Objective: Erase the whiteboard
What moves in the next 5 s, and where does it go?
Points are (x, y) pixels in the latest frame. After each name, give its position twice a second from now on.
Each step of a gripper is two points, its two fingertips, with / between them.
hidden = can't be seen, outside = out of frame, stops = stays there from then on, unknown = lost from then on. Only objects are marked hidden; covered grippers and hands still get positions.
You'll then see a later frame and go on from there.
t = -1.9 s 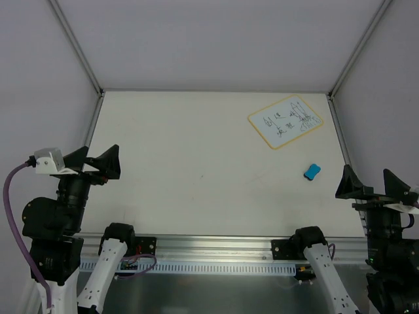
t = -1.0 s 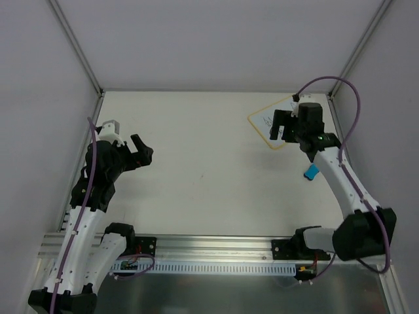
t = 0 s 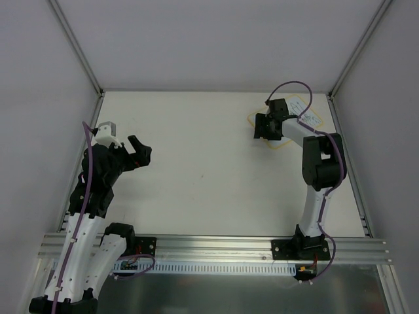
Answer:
yellow-framed whiteboard: (285, 122) (280, 125) (250, 153) (228, 178) (223, 192) stops
blue eraser: hidden hidden hidden (312, 172) (312, 172) (312, 172) (312, 172) (311, 172) (311, 170) (270, 170) (220, 179)
robot's left gripper: (128, 151)/(150, 147) (127, 151)/(150, 147) (127, 152)/(149, 147) (126, 152)/(148, 147) (127, 153)/(149, 148) (126, 153)/(149, 148) (127, 153)/(149, 148) (127, 153)/(150, 149) (127, 153)/(150, 149) (147, 163)/(167, 159) (162, 184)/(179, 179)
robot's right gripper: (255, 137)/(266, 138) (251, 140)/(255, 141) (213, 170)/(215, 169) (201, 210)/(203, 209) (212, 197)/(222, 191) (293, 166)/(307, 173) (306, 166)/(317, 175) (307, 166)/(315, 172) (310, 167)/(314, 170) (270, 165)/(275, 166) (212, 175)/(217, 173)

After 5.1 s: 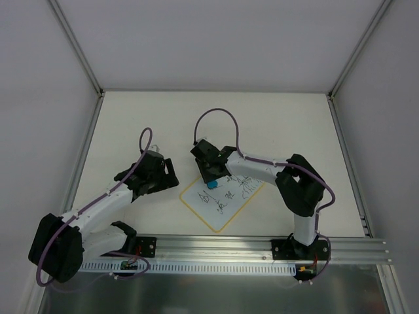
blue eraser: (211, 181) (209, 185) (209, 186) (209, 186) (208, 186) (217, 180) (217, 183) (211, 191) (220, 190) (226, 188) (205, 193)
robot's left gripper: (162, 186)/(178, 181) (171, 192)/(182, 189) (178, 190)/(183, 188) (182, 189)/(183, 188) (184, 197)/(185, 197) stops
robot's right gripper: (207, 179)/(212, 177) (205, 184)/(210, 182) (206, 184)/(210, 183) (205, 185)/(210, 183) (205, 185)/(209, 184) (214, 179)/(218, 179) (221, 180)/(225, 179) (205, 192)/(210, 191) (230, 182)/(234, 181) (217, 187)/(221, 186) (198, 192)/(202, 190)

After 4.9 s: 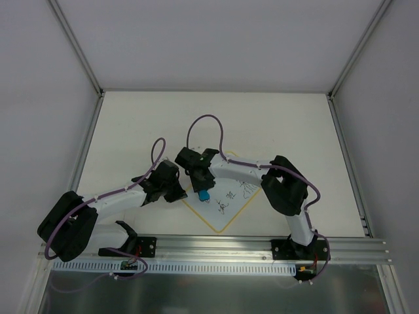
blue eraser: (203, 193) (214, 194) (228, 194) (208, 197) (215, 196) (236, 195) (225, 209) (217, 213) (221, 196) (224, 180) (226, 165)
robot's right gripper: (200, 191)/(204, 190) (202, 192)/(207, 191) (225, 192)/(229, 192) (200, 195)/(205, 194) (205, 194)/(210, 193) (240, 191)/(245, 191) (221, 207)/(226, 206) (213, 210)/(217, 209) (238, 189)/(242, 189) (252, 175)/(256, 176) (224, 163)/(228, 163)

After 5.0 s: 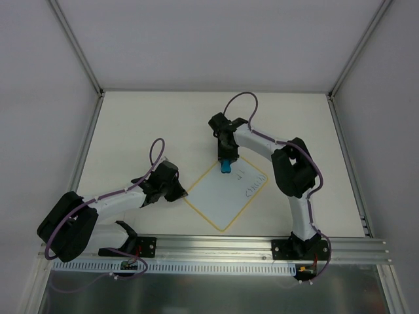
blue eraser: (226, 166) (242, 162) (229, 170) (244, 171) (248, 174) (231, 188) (233, 193) (234, 198) (244, 197) (258, 193) (248, 182)
robot's right gripper: (224, 163)/(228, 163) (240, 159)/(243, 160) (226, 168)/(230, 168) (242, 169)/(246, 170) (245, 172)/(249, 172) (230, 185)/(234, 186) (259, 184)/(263, 186) (247, 191)/(251, 191) (234, 197)/(238, 197) (258, 190)/(262, 191) (246, 179)/(250, 179)

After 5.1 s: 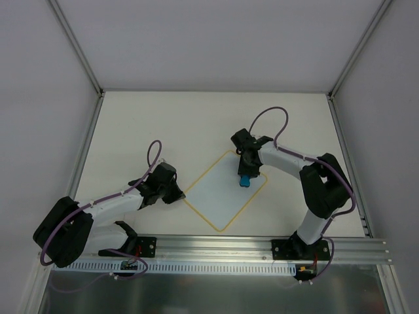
blue eraser: (245, 179) (268, 181) (287, 176) (296, 172) (254, 176) (250, 177) (264, 180) (275, 181) (295, 176) (307, 175) (311, 175)
robot's left gripper: (184, 195)/(184, 195) (184, 196)/(184, 196) (183, 194)/(183, 194) (185, 189)/(185, 189) (185, 192)/(185, 192) (187, 191)/(187, 191) (187, 191)/(187, 191) (187, 191)/(187, 191) (186, 189)/(186, 189) (175, 168)/(189, 164) (159, 166)/(180, 160)
robot's right gripper: (244, 176)/(247, 177) (266, 177)/(270, 179) (300, 170)/(303, 172) (291, 169)/(295, 170) (247, 172)/(251, 173) (247, 173)/(251, 174) (264, 177)/(268, 179) (276, 179)/(280, 181) (292, 174)/(295, 176) (310, 171)/(313, 173) (305, 163)/(323, 175)

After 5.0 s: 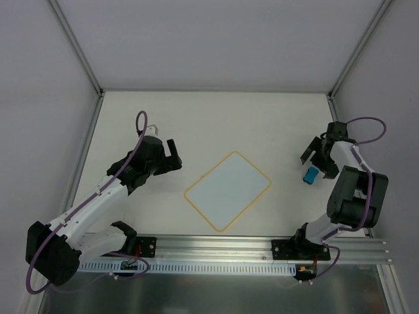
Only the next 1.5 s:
robot's left gripper: (159, 166)/(180, 160) (142, 148)/(166, 143) (87, 138)/(117, 133) (62, 155)/(93, 149)
robot's right gripper: (305, 163)/(323, 175) (325, 129)/(348, 142) (333, 141)/(364, 147) (339, 157)/(374, 162)

